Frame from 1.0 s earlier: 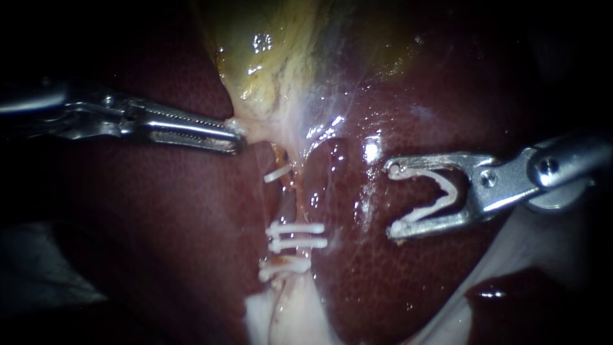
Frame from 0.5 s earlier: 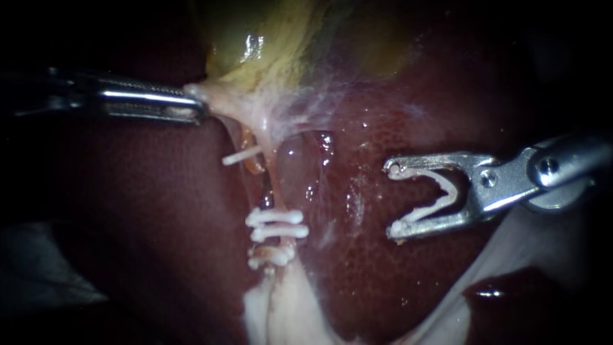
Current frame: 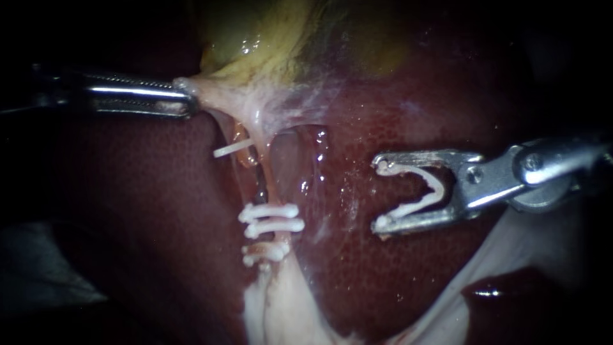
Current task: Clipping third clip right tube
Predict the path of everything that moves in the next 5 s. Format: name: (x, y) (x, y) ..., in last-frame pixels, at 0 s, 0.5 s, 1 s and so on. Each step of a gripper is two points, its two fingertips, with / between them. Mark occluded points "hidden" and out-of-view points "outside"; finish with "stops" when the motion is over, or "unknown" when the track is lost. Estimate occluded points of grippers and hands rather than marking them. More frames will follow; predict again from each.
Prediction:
white surgical clip: (410, 195) (352, 188) (321, 189) (293, 190) (281, 193) (275, 182) (279, 181) (281, 197) (281, 203) (280, 206) (280, 208)
thin closed white clip: (233, 148) (239, 153) (240, 155) (242, 157) (243, 154) (249, 135) (251, 133) (246, 149) (246, 153) stops
closed white clip: (268, 212) (272, 216) (273, 216) (274, 217) (275, 219) (277, 217) (281, 220) (280, 229) stops
closed white clip: (275, 227) (278, 230) (278, 231) (279, 232) (278, 235) (280, 231) (284, 234) (283, 242) stops
left gripper: (193, 94)/(191, 111) (198, 102)/(196, 120) (201, 104)/(199, 122) stops
right gripper: (374, 162)/(374, 229) (321, 162)/(314, 218) (295, 164)/(287, 215) (270, 166)/(262, 213) (248, 172)/(249, 218) (237, 161)/(245, 203) (240, 162)/(248, 202) (242, 180)/(248, 221) (241, 186)/(248, 227) (240, 190)/(248, 230) (239, 193)/(248, 232)

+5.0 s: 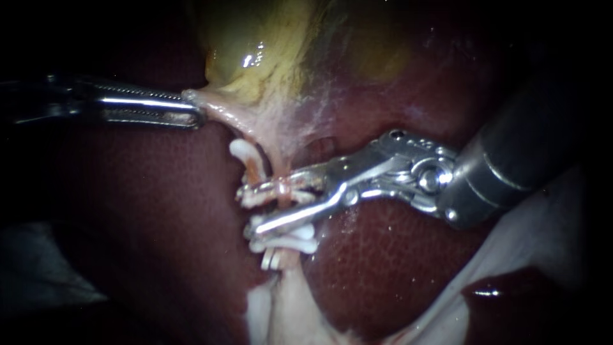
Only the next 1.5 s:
white surgical clip: (280, 208) (275, 196) (271, 185) (267, 175)
thin closed white clip: (248, 156) (249, 169) (249, 181) (250, 191)
closed white clip: (282, 232) (279, 225) (276, 218) (274, 213)
closed white clip: (284, 244) (282, 239) (280, 233) (278, 229)
pair of stained white clips: (272, 258) (270, 253) (267, 249) (265, 245)
right gripper: (239, 193)/(248, 232) (236, 184)/(243, 218) (232, 176)/(238, 203) (229, 170)/(235, 192)

